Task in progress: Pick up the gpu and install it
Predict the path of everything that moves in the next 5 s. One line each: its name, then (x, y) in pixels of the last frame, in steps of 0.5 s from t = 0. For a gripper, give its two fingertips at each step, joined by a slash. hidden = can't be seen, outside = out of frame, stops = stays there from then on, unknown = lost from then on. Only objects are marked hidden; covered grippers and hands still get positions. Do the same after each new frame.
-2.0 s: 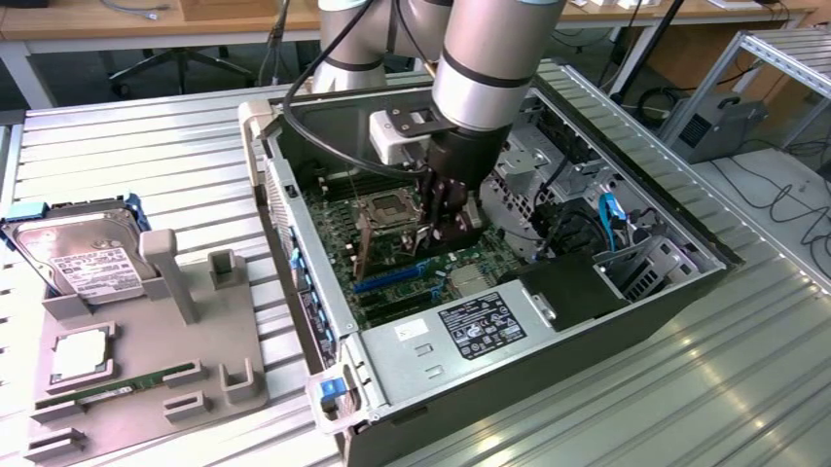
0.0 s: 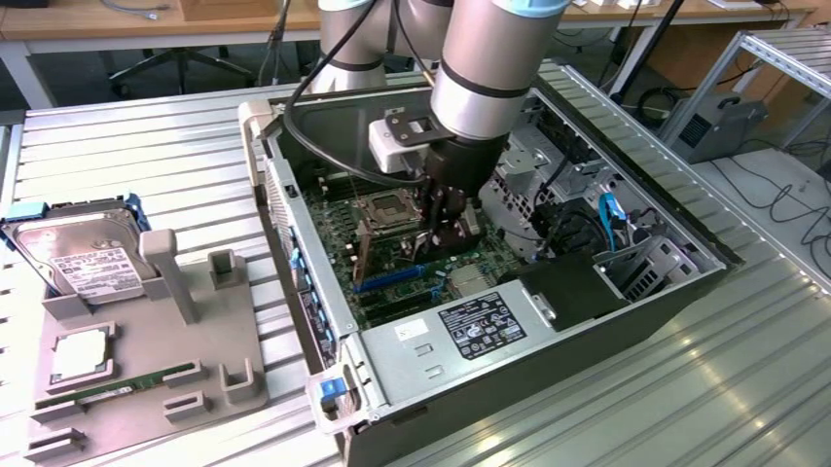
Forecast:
robot gripper: (431, 249)/(428, 241) (430, 250)/(427, 242) (428, 251)/(426, 243) (427, 252)/(424, 244) (425, 253)/(422, 245) (424, 253)/(421, 245) (423, 253)/(420, 246) (421, 254)/(418, 246) stops

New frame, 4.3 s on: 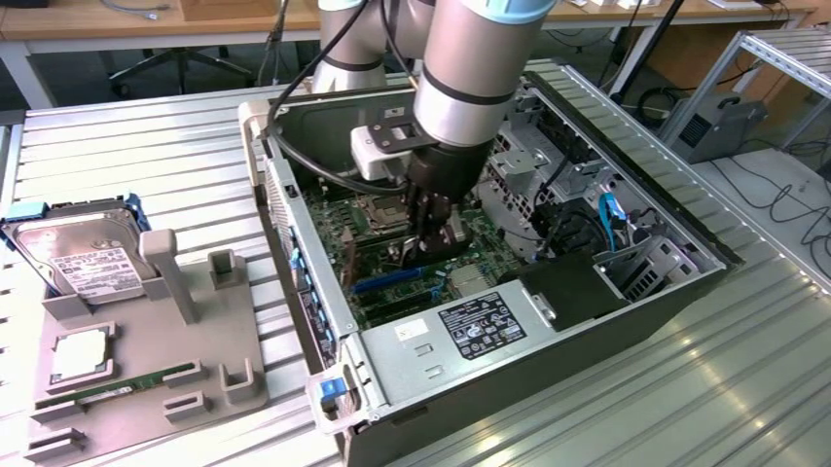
robot gripper: (418, 254)/(415, 246) (416, 255)/(413, 247) (413, 256)/(411, 248) (411, 257)/(408, 249) (408, 257)/(406, 249) (406, 257)/(403, 249) stops

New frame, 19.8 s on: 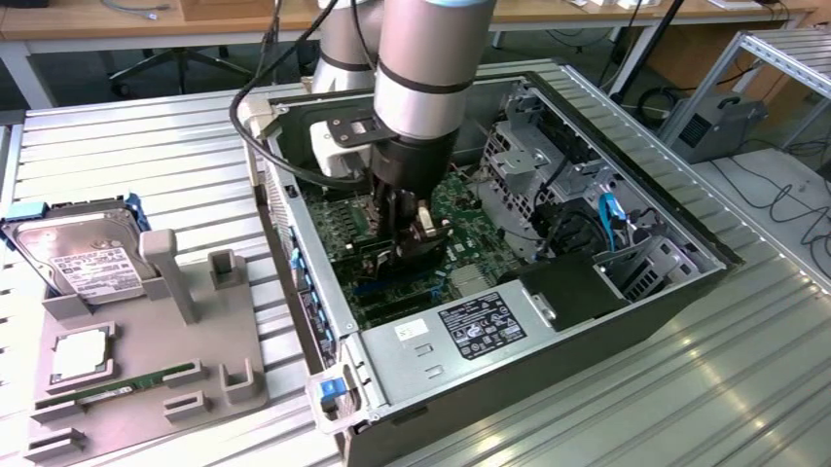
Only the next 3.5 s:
robot gripper: (392, 256)/(387, 235) (392, 247)/(388, 226) (397, 243)/(393, 222) (408, 238)/(404, 218) stops

